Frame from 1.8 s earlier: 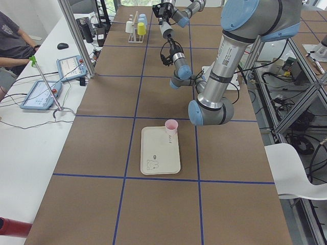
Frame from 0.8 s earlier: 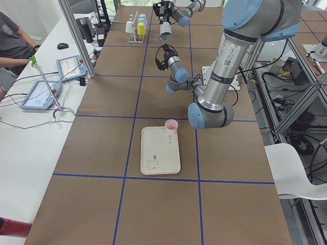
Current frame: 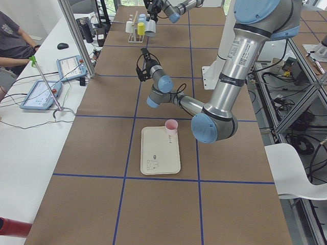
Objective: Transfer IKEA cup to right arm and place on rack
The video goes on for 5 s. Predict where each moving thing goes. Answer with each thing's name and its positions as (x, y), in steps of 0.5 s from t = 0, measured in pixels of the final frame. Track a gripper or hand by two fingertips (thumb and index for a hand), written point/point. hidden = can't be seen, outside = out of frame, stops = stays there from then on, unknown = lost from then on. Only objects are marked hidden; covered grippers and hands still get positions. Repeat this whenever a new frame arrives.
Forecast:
grey cup: (150, 28) (137, 22) (131, 17) (126, 12) (125, 11) (127, 12) (128, 14) (129, 15) (130, 18) (131, 21) (131, 21)
robot's left gripper: (148, 58)/(144, 49) (131, 78)/(130, 66) (121, 99)/(121, 84) (115, 114)/(116, 99) (116, 116)/(118, 102) (117, 115)/(119, 100) (117, 115)/(119, 100) (117, 114)/(119, 99) (117, 113)/(119, 98) (117, 114)/(119, 99) (129, 121)/(131, 108)
robot's right gripper: (149, 22)/(151, 28) (136, 17)/(138, 21) (129, 10)/(131, 11) (125, 7)/(126, 6) (122, 9)/(123, 7) (124, 12)/(126, 9) (125, 13)/(127, 10) stops

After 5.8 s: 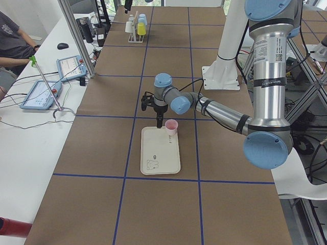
pink cup: (171, 127) (171, 127) (171, 127) hidden hidden hidden hidden hidden hidden (147, 51) (155, 43)
robot's left gripper: (158, 127)/(159, 115) (166, 132)/(167, 119) (172, 136)/(172, 125) (176, 134)/(176, 131) (174, 124)/(174, 123) (164, 107)/(164, 107) (158, 84)/(158, 84) (154, 71)/(154, 70) (149, 64)/(148, 64) (148, 54)/(148, 53) (161, 42)/(161, 41)
robot's right gripper: (126, 14)/(129, 12) (129, 16)/(132, 14) (130, 18)/(133, 16) (131, 18)/(134, 16) (131, 18)/(134, 16) (132, 21)/(135, 19) (141, 29)/(144, 28) (147, 34)/(150, 37) (152, 32)/(156, 38) (155, 27)/(159, 36) (156, 25)/(161, 35)

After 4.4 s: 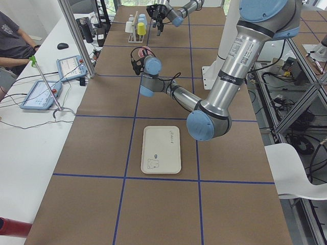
pink cup: (145, 53) (153, 45) (161, 37) (163, 34) (164, 34) (165, 35) (165, 35) (165, 36) (166, 36) (161, 34) (152, 30)
robot's left gripper: (147, 57)/(147, 57) (157, 44)/(157, 44) (166, 38)/(165, 38) (166, 38)/(166, 37) (166, 39)/(166, 38) (167, 39)/(167, 39) (168, 40)/(168, 39) (168, 40)/(168, 39) (168, 40)/(168, 39) (169, 42)/(166, 37) (167, 51)/(163, 42)
robot's right gripper: (154, 28)/(158, 36) (155, 26)/(161, 36) (157, 24)/(162, 34) (159, 26)/(165, 37) (161, 27)/(167, 38) (162, 28)/(167, 39) (162, 30)/(167, 39) (162, 30)/(167, 40) (163, 31)/(167, 40) (162, 32)/(166, 39) (154, 25)/(158, 33)

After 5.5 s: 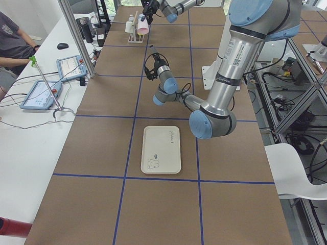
pink cup: (143, 26) (133, 17) (123, 8) (126, 9) (129, 10) (130, 12) (130, 15) (131, 18) stops
robot's left gripper: (152, 59)/(148, 49) (138, 71)/(134, 59) (132, 87)/(131, 74) (126, 97)/(127, 83) (126, 98)/(127, 84) (126, 98)/(127, 84) (126, 98)/(127, 85) (126, 99)/(127, 85) (121, 107)/(123, 93) (108, 134)/(113, 119) (104, 162)/(112, 146)
robot's right gripper: (139, 22)/(141, 27) (124, 14)/(126, 15) (122, 8)/(124, 6) (126, 9)/(127, 6) (128, 11)/(129, 8) (129, 11)/(130, 8) (130, 13)/(131, 10) (131, 15)/(132, 11) (131, 14)/(132, 10) (132, 13)/(133, 9) (138, 11)/(138, 8)

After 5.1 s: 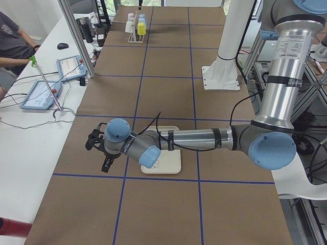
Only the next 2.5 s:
hand on the left: (39, 46)/(41, 48) (43, 43)/(45, 43) (46, 40)/(49, 39) (56, 34)/(59, 32) (65, 27)/(69, 25) (75, 21)/(79, 18)
robot's left gripper: (105, 165)/(113, 148) (118, 179)/(124, 162) (134, 173)/(138, 156) (143, 169)/(147, 152) (145, 165)/(148, 148) (145, 165)/(149, 148)
robot's right gripper: (139, 11)/(139, 7) (151, 10)/(151, 6) (158, 10)/(158, 6) stops

